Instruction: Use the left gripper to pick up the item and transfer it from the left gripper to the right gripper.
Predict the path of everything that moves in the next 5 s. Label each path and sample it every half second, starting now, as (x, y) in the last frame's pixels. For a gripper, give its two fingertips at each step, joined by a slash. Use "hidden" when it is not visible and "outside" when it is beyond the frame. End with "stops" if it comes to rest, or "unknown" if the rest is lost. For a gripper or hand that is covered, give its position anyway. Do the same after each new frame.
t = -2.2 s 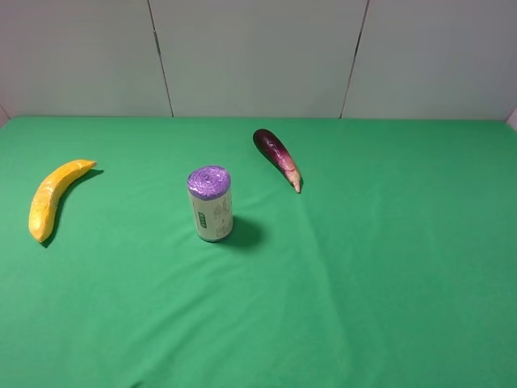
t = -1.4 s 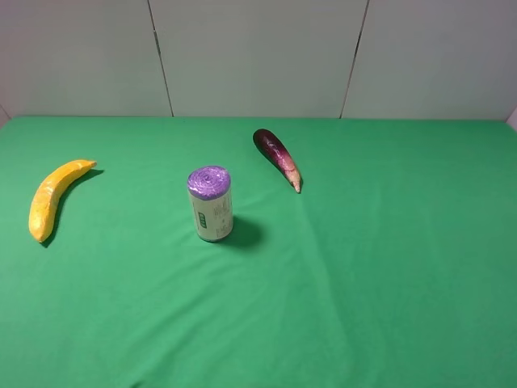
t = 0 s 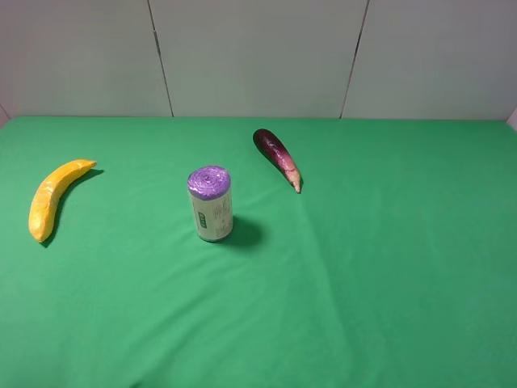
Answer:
yellow banana: (55, 192) (55, 192) (55, 192) (55, 192) (55, 192) (55, 192) (55, 193) (55, 193) (49, 197) (39, 186) (25, 163)
left gripper: outside outside (28, 230)/(0, 234) (39, 228)/(0, 233) (58, 226)/(0, 230) (68, 226)/(0, 230) (58, 228)/(11, 231) (48, 230)/(22, 231) (41, 234)/(15, 236) (30, 224)/(5, 225) (14, 205)/(0, 206)

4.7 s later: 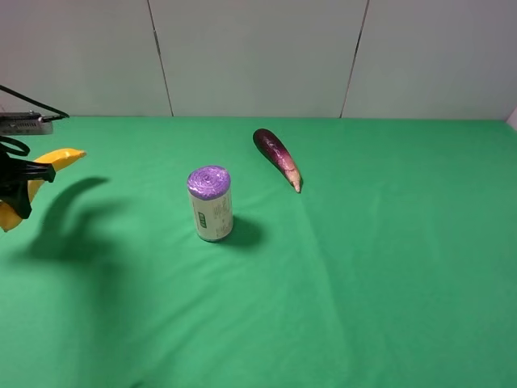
yellow banana: (34, 180) (20, 149) (60, 118) (103, 101) (152, 108) (202, 122) (245, 139) (268, 146) (282, 148) (296, 149) (310, 160)
left gripper: (25, 217)/(0, 219) (8, 195)/(1, 195) (43, 163)/(21, 158) (81, 147)/(52, 137) (128, 151)/(102, 140) (176, 162)/(151, 150) (215, 177)/(192, 164) (238, 185)/(215, 172) (253, 190)/(230, 177) (269, 194)/(245, 182) (286, 202)/(261, 190)
right gripper: outside outside outside (467, 173)/(507, 204) (412, 154)/(464, 187) (368, 137)/(412, 171) (344, 126)/(383, 161) (331, 126)/(368, 160) (323, 133)/(359, 163) (315, 139)/(350, 167) (316, 140)/(351, 167)

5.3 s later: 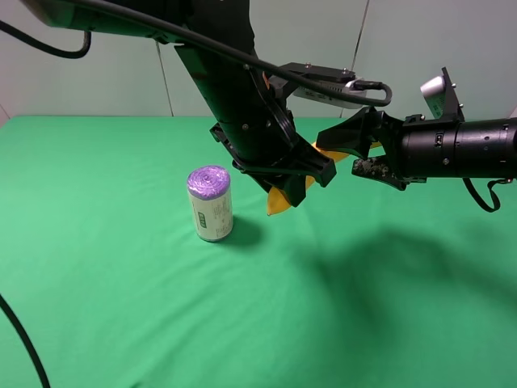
left gripper: (296, 206)/(271, 194) (296, 206)/(271, 194) (296, 208)/(271, 196) (316, 217)/(262, 189) (314, 217)/(251, 181) (282, 203)/(220, 159) (239, 183)/(178, 133) (169, 175)/(101, 129) (79, 207)/(30, 171) (29, 234)/(0, 206) outside
right gripper: (317, 141)/(352, 167) (322, 146)/(344, 164) (322, 143)/(341, 162) (329, 149)/(343, 163) (330, 150)/(343, 163) (330, 150)/(343, 163) (330, 150)/(343, 163) (329, 150)/(342, 163) (327, 149)/(340, 163) (325, 148)/(338, 163) (323, 147)/(335, 162)

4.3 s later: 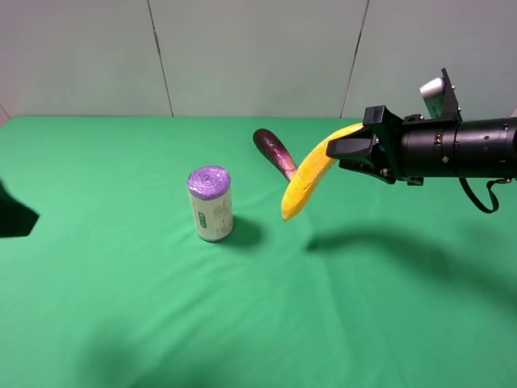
yellow banana: (317, 162) (315, 161) (312, 160) (309, 160) (310, 165) (313, 172) (347, 171) (390, 175) (395, 189) (379, 201) (364, 214)
right gripper: (326, 149)/(339, 163) (324, 148)/(336, 163) (321, 146)/(333, 162) (319, 145)/(330, 162) (320, 150)/(332, 166) (323, 157)/(335, 173) (356, 155)/(369, 169) (393, 157)/(410, 169) (394, 169)/(412, 179) (377, 180)/(395, 189) (360, 191)/(378, 199)

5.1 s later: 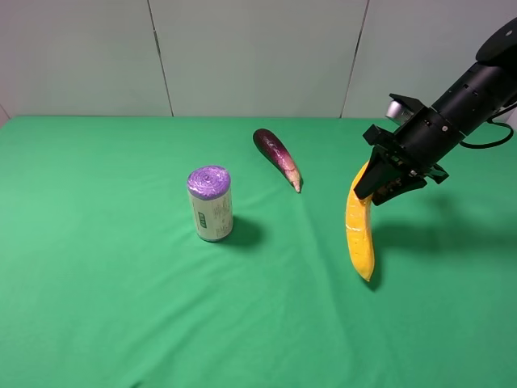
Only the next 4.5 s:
yellow banana: (360, 217) (345, 216) (330, 215) (318, 215) stops
right gripper: (356, 194)/(374, 201) (353, 191)/(381, 202) (350, 188)/(387, 202) (355, 178)/(401, 194) (391, 140)/(445, 153) outside outside outside outside outside

